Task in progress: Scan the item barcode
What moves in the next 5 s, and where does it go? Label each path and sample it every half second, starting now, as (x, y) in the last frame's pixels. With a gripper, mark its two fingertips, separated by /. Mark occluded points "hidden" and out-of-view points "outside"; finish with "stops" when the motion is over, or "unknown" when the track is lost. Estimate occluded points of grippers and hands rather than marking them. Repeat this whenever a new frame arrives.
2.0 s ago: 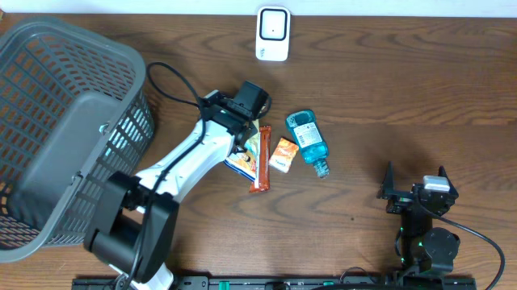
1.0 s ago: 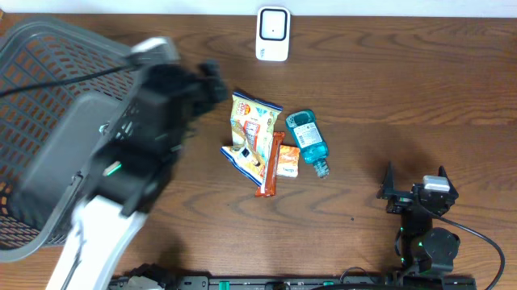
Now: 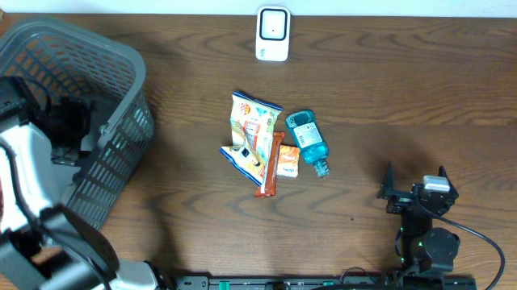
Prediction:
grey plastic basket: (66, 137) (66, 137) (66, 137) (66, 137) (66, 137) (66, 137) (66, 137) (66, 137) (66, 137) (66, 137) (57, 127)
pale teal wipes packet: hidden hidden hidden (84, 109) (122, 92) (260, 101) (329, 126) (337, 145) (339, 144) stops
robot's left gripper: (92, 139)/(96, 101) (117, 137)/(119, 102) (120, 121)/(121, 119) (67, 98)/(68, 96) (121, 94)/(123, 93) (279, 86)/(281, 86) (327, 122)/(329, 122) (318, 131)/(348, 132) (239, 89)/(282, 93) (163, 93)/(188, 87) (131, 80)/(155, 72)

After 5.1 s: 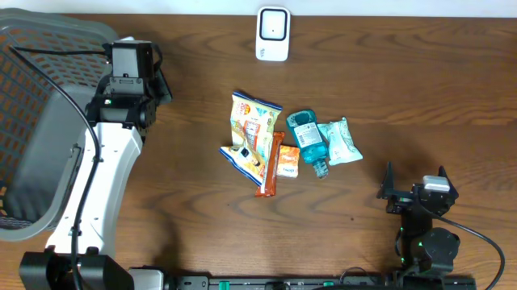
robot's left gripper: (131, 80)/(157, 72) (87, 20)/(140, 6) (59, 32)/(129, 34) (35, 128)/(124, 146) outside/(101, 274) (7, 274)/outside (16, 233)/(94, 231) (95, 163)/(144, 159) (144, 155)/(186, 164) (157, 159)/(194, 167) (157, 159)/(194, 167)
robot's right gripper: (390, 162)/(437, 166) (390, 162)/(437, 166) (390, 162)/(437, 166) (390, 162)/(437, 166) (390, 162)/(437, 166) (390, 162)/(437, 166) (381, 161)/(420, 166) (351, 172)/(373, 167) (346, 181)/(372, 174) (337, 174)/(370, 173) (303, 149)/(336, 149)

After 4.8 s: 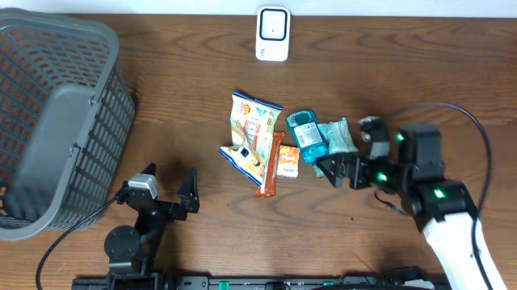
blue mouthwash bottle: (308, 140) (308, 140) (308, 141) (306, 141) (306, 139) (312, 133) (313, 126) (312, 128) (311, 128) (309, 125) (302, 117)
robot's right gripper: (316, 160)/(346, 157) (292, 118)/(324, 120) (291, 127)/(322, 126) (290, 130)/(311, 125) (290, 136)/(293, 136) (311, 129)/(317, 128) (302, 112)/(310, 110) (300, 119)/(317, 117) (303, 118)/(317, 115) (306, 115)/(310, 115) (296, 105)/(300, 104)

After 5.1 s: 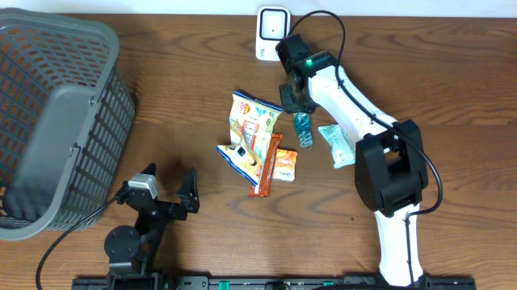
yellow snack bag with blue edges: (250, 137) (250, 137) (250, 137) (241, 143) (237, 148) stops
blue mouthwash bottle: (301, 115) (303, 120) (299, 115) (287, 124) (287, 132) (287, 138) (291, 132) (294, 111) (288, 43) (306, 37) (325, 30)
robot's right gripper: (296, 105)/(300, 105) (295, 112)/(306, 111) (295, 106)/(297, 106) (281, 121)/(284, 120) (283, 129)/(284, 129) (284, 134)/(285, 135) (287, 134)/(287, 133) (288, 106)/(291, 103) (279, 34)/(282, 30) (284, 23)/(286, 19) (292, 32)/(294, 28)

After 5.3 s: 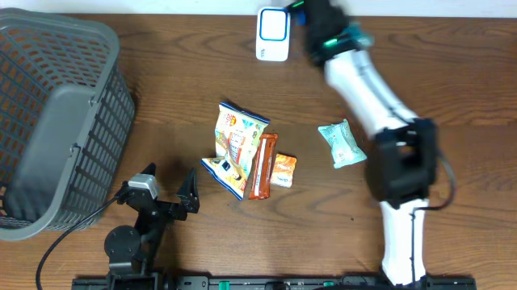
blue mouthwash bottle: (336, 27) (485, 44) hidden hidden hidden hidden hidden hidden hidden hidden hidden
pale teal wipes packet: (343, 144) (343, 144) (343, 144) (343, 144) (343, 144) (343, 144) (343, 144) (343, 144) (342, 147) (340, 145) (334, 122)
robot's right gripper: (347, 14)/(351, 10) (503, 64)/(508, 63) outside outside outside (451, 26)/(496, 31) (342, 107)/(367, 103) (334, 126)/(355, 122) (330, 135)/(341, 129) (334, 133)/(334, 133) (327, 108)/(327, 108)

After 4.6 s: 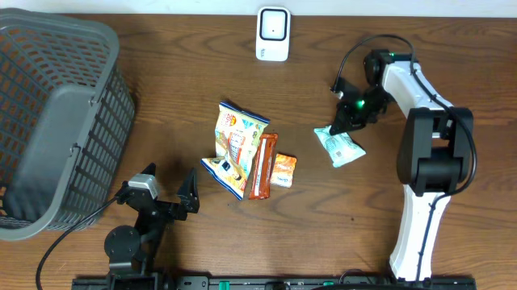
pale teal wipes packet: (339, 144) (333, 117) (315, 147) (318, 177) hidden hidden hidden hidden (279, 13) (291, 29) (427, 50)
robot's right gripper: (333, 130)/(333, 130) (329, 99)/(330, 99) (311, 135)/(311, 135) (319, 161)/(319, 161) (305, 135)/(305, 135) (280, 86)/(280, 85) (269, 42)/(269, 42) (256, 1)/(257, 1) outside (285, 17)/(285, 16) (445, 20)/(446, 20)

